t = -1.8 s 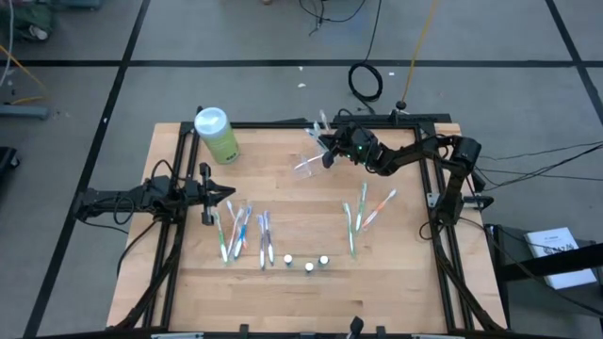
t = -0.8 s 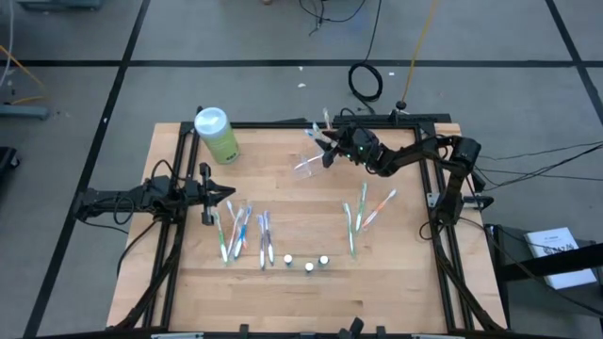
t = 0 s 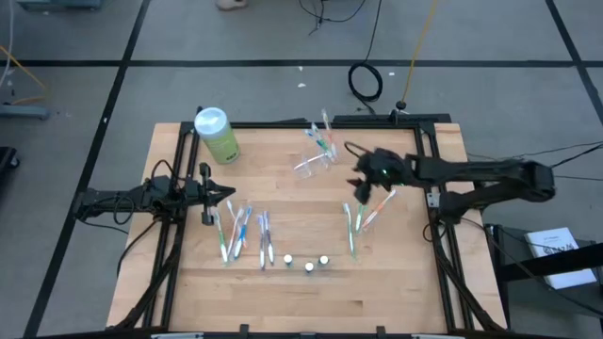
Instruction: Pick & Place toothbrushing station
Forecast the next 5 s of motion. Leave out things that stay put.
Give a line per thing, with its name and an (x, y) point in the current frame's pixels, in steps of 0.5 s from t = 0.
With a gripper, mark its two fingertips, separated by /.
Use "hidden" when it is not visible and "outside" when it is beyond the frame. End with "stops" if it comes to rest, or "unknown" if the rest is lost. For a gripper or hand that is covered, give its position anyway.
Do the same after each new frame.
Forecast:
orange and white toothbrush: (379, 209) (379, 209) (377, 208) (373, 204) (369, 202) (367, 207) (368, 206) (370, 202) stops
robot's right gripper: (348, 180)/(353, 170) (377, 211)/(383, 202) (381, 213)/(389, 208) (375, 193)/(383, 188) (365, 195)/(371, 189) (364, 201)/(371, 195) (363, 207)/(370, 200) (373, 205)/(380, 195) (370, 199)/(372, 188) (367, 209)/(373, 200) (369, 206)/(376, 197)

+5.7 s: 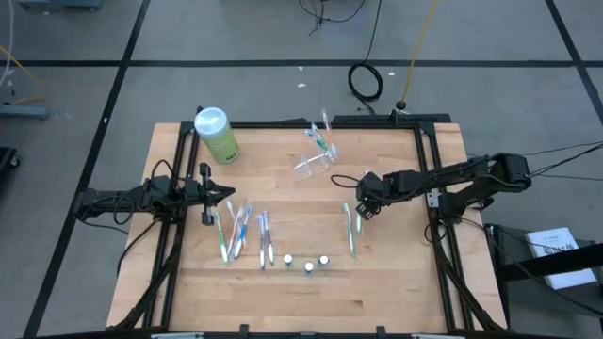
orange and white toothbrush: (369, 197) (370, 199) (370, 202) (357, 178) (344, 154) (333, 135) (331, 137) stops
robot's right gripper: (368, 201)/(376, 194) (370, 204)/(378, 197) (374, 202)/(375, 200) (372, 196)/(373, 194) (337, 154)/(338, 153) (330, 133)/(331, 132) (327, 138)/(328, 138) (327, 147)/(328, 146) (326, 148)/(329, 145) (324, 152)/(330, 144) (342, 199)/(346, 190)

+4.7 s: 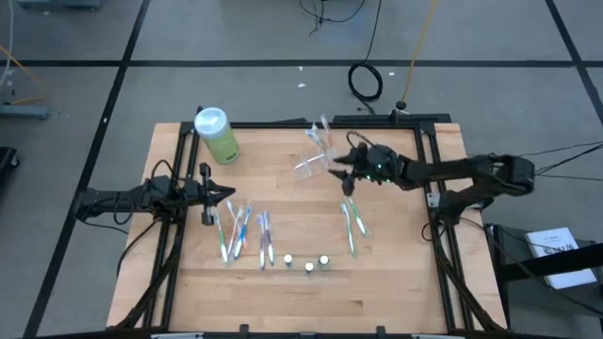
green and white toothbrush: (355, 211) (355, 211) (355, 211) (356, 210) (360, 201) (363, 185) (358, 180) (352, 173) (345, 163) (335, 143) (325, 136)
robot's right gripper: (329, 170)/(333, 160) (349, 210)/(353, 202) (356, 215)/(360, 207) (361, 215)/(365, 206) (367, 204)/(371, 199) (370, 191)/(371, 189) (364, 191)/(365, 191) (354, 178)/(354, 178) (344, 162)/(345, 162) (335, 143)/(335, 143) (324, 135)/(324, 134)

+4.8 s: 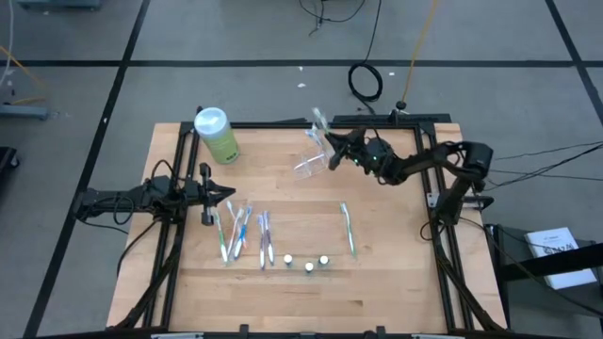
robot's right gripper: (326, 135)/(326, 134) (324, 137)/(324, 137) (325, 142)/(325, 141) (321, 150)/(322, 150) (322, 151)/(323, 151) (323, 151)/(323, 151) (322, 151)/(324, 150) (321, 152)/(325, 149) (322, 146)/(328, 140) (324, 141)/(330, 133) (318, 132)/(324, 125)

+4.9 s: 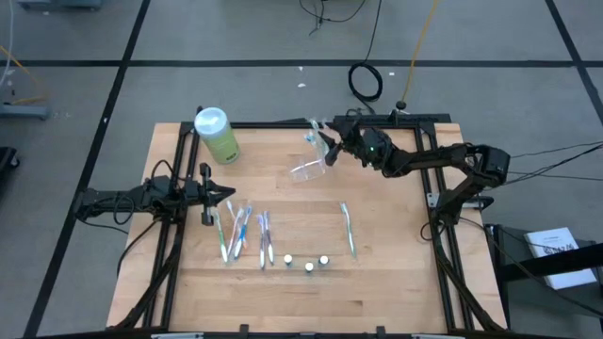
teal and white toothbrush: (350, 229) (350, 229) (350, 229) (351, 226) (354, 218) (357, 210) (357, 207) stops
robot's right gripper: (319, 132)/(325, 124) (326, 172)/(329, 161) (346, 212)/(349, 202) (348, 226)/(352, 218) (350, 215)/(354, 207) (353, 204)/(354, 194) (351, 203)/(354, 194) (354, 205)/(361, 197) (357, 209)/(362, 200) stops

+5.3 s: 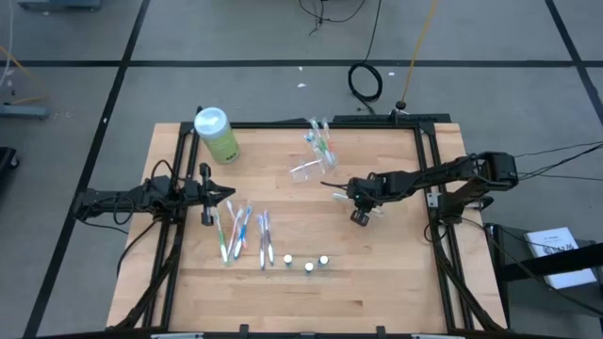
teal and white toothbrush: (357, 204) (351, 195) (343, 173) (336, 150) (331, 142) (328, 144) stops
robot's right gripper: (358, 205)/(358, 204) (350, 196)/(350, 195) (335, 168)/(335, 167) (330, 138)/(330, 138) (327, 137)/(328, 137) (325, 143)/(326, 143) (327, 146)/(328, 146) (328, 149)/(328, 149) (328, 149)/(328, 149) (326, 150)/(329, 147) (323, 148)/(328, 143)

